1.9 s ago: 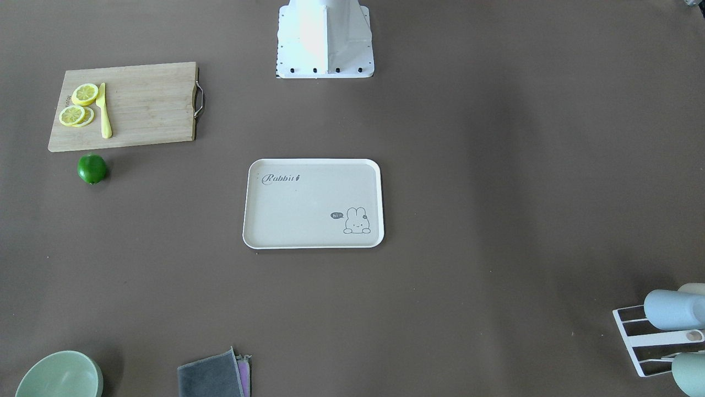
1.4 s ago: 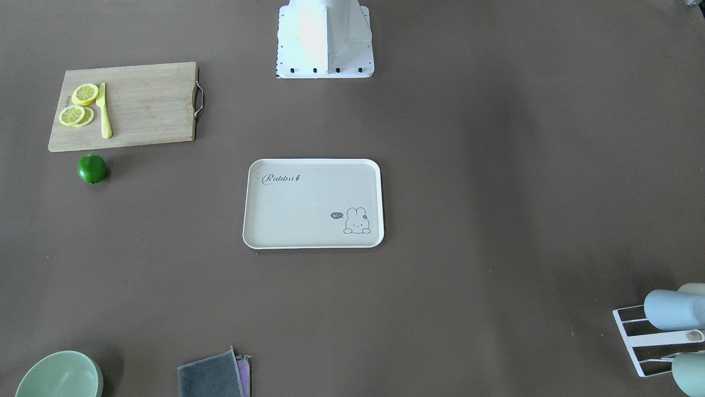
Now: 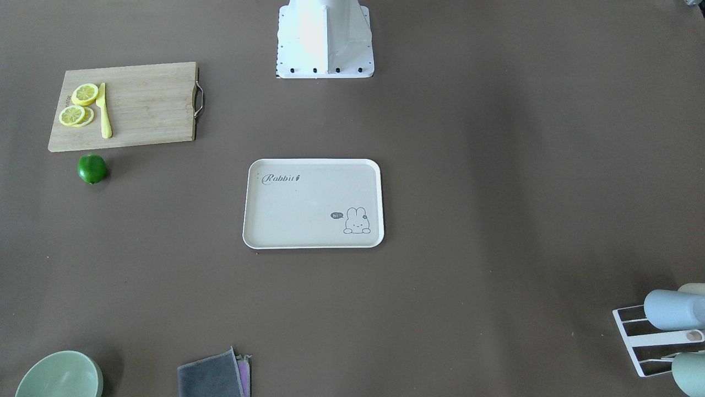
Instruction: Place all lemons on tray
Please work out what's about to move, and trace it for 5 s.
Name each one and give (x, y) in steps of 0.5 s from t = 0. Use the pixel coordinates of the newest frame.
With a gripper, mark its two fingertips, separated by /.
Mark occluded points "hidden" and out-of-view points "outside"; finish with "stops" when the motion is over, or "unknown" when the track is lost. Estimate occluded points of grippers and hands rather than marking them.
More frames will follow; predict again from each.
robot's left gripper: outside outside outside outside outside outside/(703, 170) outside/(700, 179) outside outside outside outside
robot's right gripper: outside outside outside outside outside outside (66, 188)/(19, 200) (97, 183)/(54, 192) (108, 171)/(68, 180) (107, 163)/(71, 172) (106, 163)/(83, 169)

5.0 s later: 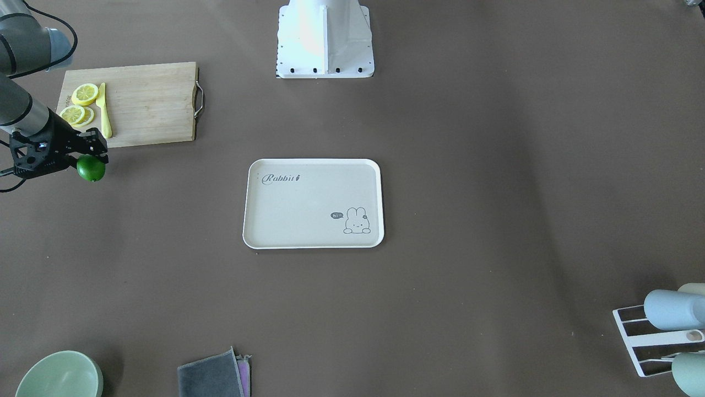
green lime: (90, 167) (95, 173) (133, 178) (173, 184) (189, 184) (198, 183) (203, 182) (218, 179) (234, 176) stops
robot's right gripper: (107, 163)/(83, 169) (111, 167)/(87, 175) (149, 176)/(125, 183) (191, 180)/(167, 186) (208, 180)/(183, 187) (217, 179)/(192, 187) (221, 179)/(195, 187) (242, 176)/(217, 183) (252, 174)/(227, 181) stops

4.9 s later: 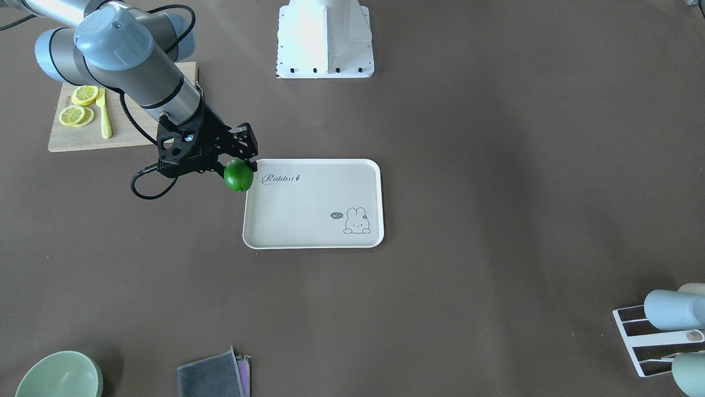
green lime: (239, 175) (239, 175) (248, 181) (260, 186) (274, 190) (280, 192) stops
yellow lemon: hidden (681, 193) (567, 199) (462, 203) (405, 198) (376, 197) (363, 198) (349, 198) stops
robot's left gripper: outside outside/(679, 193) (588, 198)/(560, 194) (466, 201)/(438, 199) (414, 197)/(386, 195) (384, 192)/(357, 191) (368, 194)/(342, 194) (405, 214)/(364, 211) (529, 221)/(484, 214) (652, 204)/(606, 198) outside
robot's right gripper: (256, 172)/(231, 180) (256, 172)/(231, 180) (262, 172)/(237, 179) (277, 186)/(254, 191) (292, 189)/(269, 194) (298, 190)/(262, 197) (275, 188)/(233, 195) (185, 193)/(137, 202) (78, 199)/(26, 208) (11, 196)/outside outside

